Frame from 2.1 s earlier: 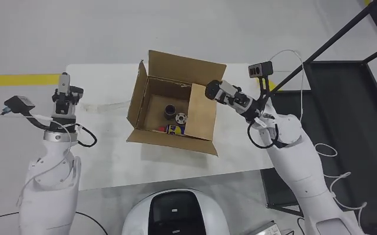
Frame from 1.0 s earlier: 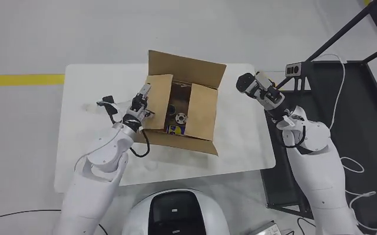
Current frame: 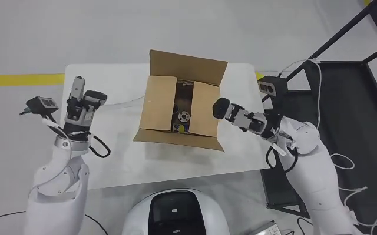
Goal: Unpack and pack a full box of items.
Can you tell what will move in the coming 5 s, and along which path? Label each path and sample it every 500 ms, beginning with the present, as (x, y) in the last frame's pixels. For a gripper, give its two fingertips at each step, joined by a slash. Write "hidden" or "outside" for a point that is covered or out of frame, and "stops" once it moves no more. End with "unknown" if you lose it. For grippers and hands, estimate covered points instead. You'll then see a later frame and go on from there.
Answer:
robot's left gripper: (100, 89)/(79, 79) (57, 92)/(42, 98) (46, 95)/(31, 97) (50, 89)/(40, 90) (58, 76)/(50, 76) (54, 79)/(46, 78) (49, 85)/(37, 84) (40, 91)/(26, 89) (54, 89)/(41, 87) (65, 87)/(52, 84) (66, 85)/(56, 83)
robot's right gripper: (238, 122)/(213, 105) (189, 202)/(173, 165) (185, 182)/(181, 144) (184, 144)/(191, 115) (182, 130)/(196, 107) (184, 118)/(196, 94) (185, 78)/(204, 55) (180, 67)/(199, 47) (181, 77)/(195, 59) (184, 104)/(194, 83) (190, 118)/(197, 96)

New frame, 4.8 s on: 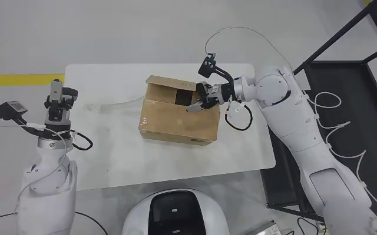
robot's left gripper: (68, 84)/(57, 82) (66, 88)/(56, 86) (60, 88)/(49, 86) (56, 90)/(45, 88) (56, 91)/(45, 89) (57, 92)/(46, 90) (52, 94)/(41, 91) (72, 119)/(45, 104) (104, 127)/(81, 107) (123, 122)/(98, 104) (122, 121)/(100, 103)
robot's right gripper: (188, 112)/(196, 90) (190, 115)/(194, 96) (178, 86)/(194, 77) (176, 104)/(193, 93) (176, 102)/(193, 91) (177, 102)/(191, 102) (173, 95)/(191, 99) (199, 43)/(188, 60) (208, 36)/(192, 53) stops

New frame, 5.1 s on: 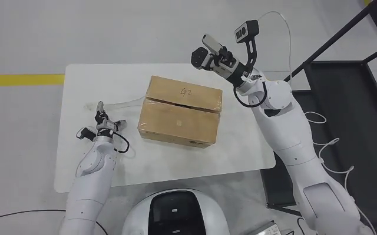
clear tape strip: (114, 106) (114, 103) (113, 101) (113, 98) (119, 93) (126, 88) (134, 85) (145, 86) (151, 93) (159, 99) (166, 102)
robot's left gripper: (121, 119)/(99, 102) (111, 106)/(101, 97) (107, 102)/(102, 97) (101, 95)/(99, 93) (110, 80)/(105, 75) (130, 81)/(125, 76) (135, 80)/(132, 78) (158, 92)/(156, 89) (164, 94)/(164, 92) (175, 101)/(177, 101) (183, 106)/(187, 108)
robot's right gripper: (208, 36)/(192, 53) (208, 36)/(192, 53) (208, 36)/(192, 53) (208, 36)/(192, 53) (208, 36)/(192, 53) (208, 36)/(192, 53) (208, 36)/(192, 53) (208, 36)/(192, 53) (216, 53)/(208, 75) (215, 65)/(212, 88) (222, 70)/(213, 100)

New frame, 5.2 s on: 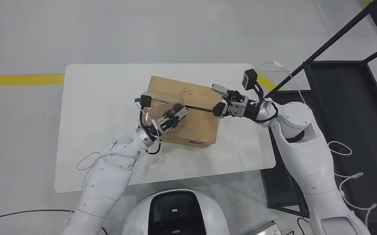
robot's left gripper: (185, 108)/(189, 109) (185, 110)/(192, 126) (170, 108)/(179, 128) (165, 105)/(171, 125) (173, 118)/(185, 135) (181, 126)/(183, 129) (180, 123)/(180, 123) (179, 129)/(186, 132) (186, 128)/(186, 128) (186, 116)/(187, 116) (188, 116)/(188, 116)
robot's right gripper: (214, 83)/(213, 108) (221, 78)/(218, 102) (216, 79)/(212, 103) (203, 96)/(205, 115) (213, 73)/(212, 95) (219, 71)/(215, 94) (218, 73)/(214, 96) (219, 72)/(214, 95) (219, 74)/(214, 97) (205, 86)/(203, 107) (197, 97)/(198, 111)

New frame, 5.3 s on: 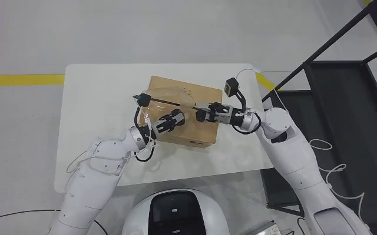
clear tape strip: (171, 99) (171, 99) (173, 102) (173, 105) (173, 105) (172, 105) (172, 105) (172, 105) (173, 106) (173, 108) (175, 109)
robot's left gripper: (185, 115)/(185, 115) (186, 116)/(187, 116) (185, 116)/(187, 116) (190, 118)/(191, 118) (139, 113)/(149, 112) (94, 109)/(99, 102) (89, 108)/(93, 101) (96, 108)/(101, 102) (101, 110)/(107, 104) (103, 112)/(111, 106) (104, 113)/(112, 108)
robot's right gripper: (195, 102)/(196, 112) (204, 93)/(199, 109) (205, 91)/(201, 106) (206, 89)/(208, 103) (191, 117)/(203, 114) (174, 134)/(201, 116) (172, 129)/(199, 117) (186, 123)/(195, 119) (196, 119)/(197, 119) (190, 121)/(202, 116) (198, 120)/(205, 118)

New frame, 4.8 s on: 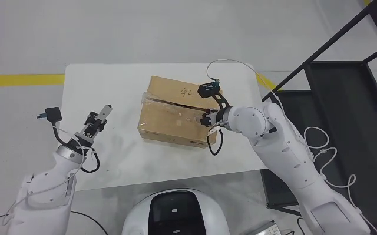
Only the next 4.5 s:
clear tape strip: (174, 109) (177, 109) (178, 109) (178, 103) stops
robot's right gripper: (193, 120)/(204, 116) (205, 122)/(205, 122) (204, 117)/(204, 117) (201, 104)/(201, 104) (212, 95)/(212, 95) (211, 106)/(220, 109) (210, 103)/(220, 106) (208, 105)/(217, 108) stops

